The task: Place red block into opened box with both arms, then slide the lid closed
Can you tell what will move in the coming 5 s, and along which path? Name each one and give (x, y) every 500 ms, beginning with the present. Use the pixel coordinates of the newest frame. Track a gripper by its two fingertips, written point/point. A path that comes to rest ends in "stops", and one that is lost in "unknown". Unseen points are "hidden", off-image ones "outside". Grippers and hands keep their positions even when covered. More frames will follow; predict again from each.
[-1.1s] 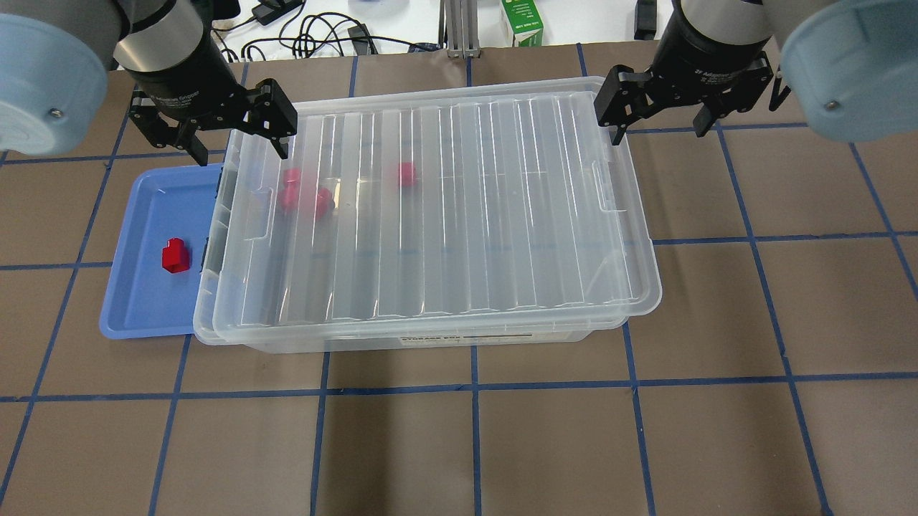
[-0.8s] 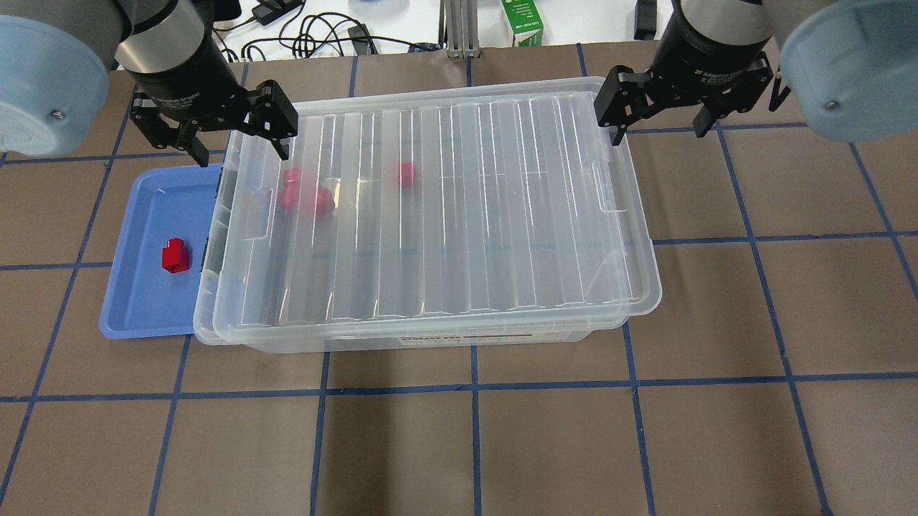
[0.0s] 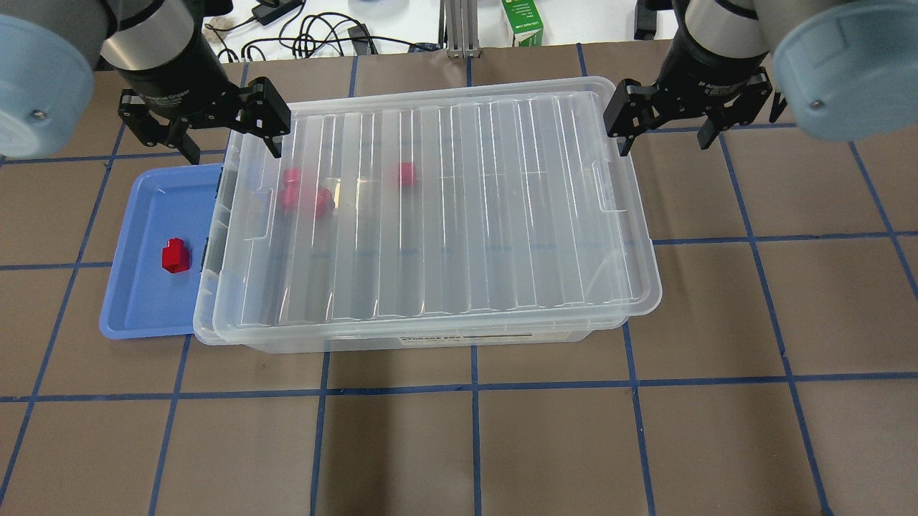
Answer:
clear plastic lid: (433, 208) (437, 208) (463, 208) (521, 206) (552, 205) (570, 205) (585, 205) stops
red block: (175, 255) (175, 255) (175, 255) (175, 255) (171, 250) (165, 243) (159, 228) (158, 166) (261, 187) (291, 224) (310, 256)
robot's left gripper: (200, 159)/(275, 152) (111, 170)/(180, 159) (89, 208)/(145, 199) (118, 239)/(166, 229) (148, 259)/(192, 249) (166, 267)/(194, 260) (149, 236)/(167, 232) (156, 171)/(178, 169) (254, 193)/(276, 191) (298, 239)/(319, 237) (304, 255)/(326, 253)
robot's right gripper: (624, 151)/(698, 145) (617, 194)/(679, 191) (653, 191)/(714, 184) (714, 188)/(776, 178) (749, 191)/(810, 173) (773, 191)/(834, 172) (768, 176)/(831, 160) (794, 144)/(869, 129) (708, 142)/(789, 134) (644, 157)/(725, 155) (641, 159)/(722, 157)

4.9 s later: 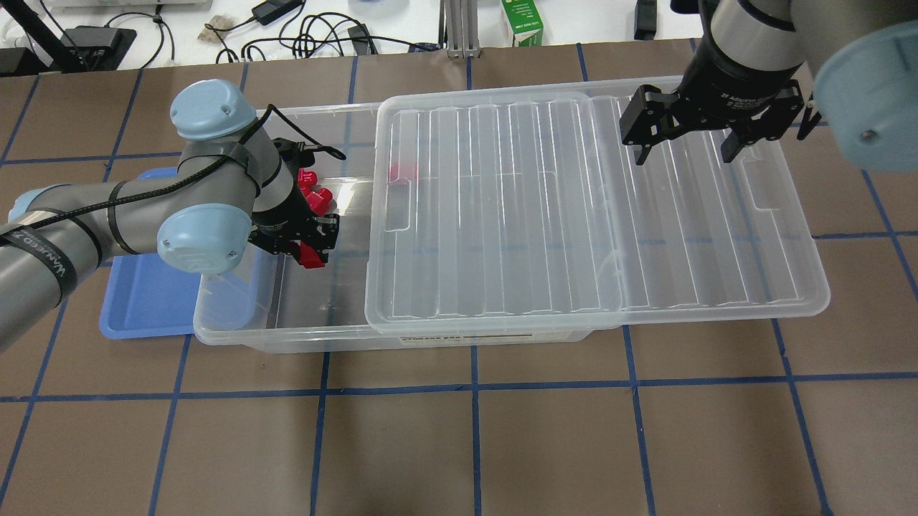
clear plastic lid: (585, 205) (585, 205) (585, 205) (585, 205) (585, 205) (585, 205) (563, 205) (517, 206) (477, 206) (458, 207) (441, 209)
red block: (308, 252) (317, 267) (323, 277) stops
robot's left gripper: (304, 258)/(324, 256) (280, 227)/(330, 222) (232, 166)/(297, 160) (198, 140)/(272, 133) (210, 137)/(282, 130) (206, 142)/(279, 136) (199, 141)/(272, 135) stops
robot's right gripper: (641, 159)/(722, 157) (641, 159)/(722, 157) (649, 154)/(729, 149) (795, 144)/(873, 129) (839, 176)/(904, 162) (806, 188)/(865, 178) (771, 191)/(829, 183) (723, 190)/(780, 184) (681, 191)/(739, 185) (643, 189)/(701, 183) (637, 181)/(696, 174)

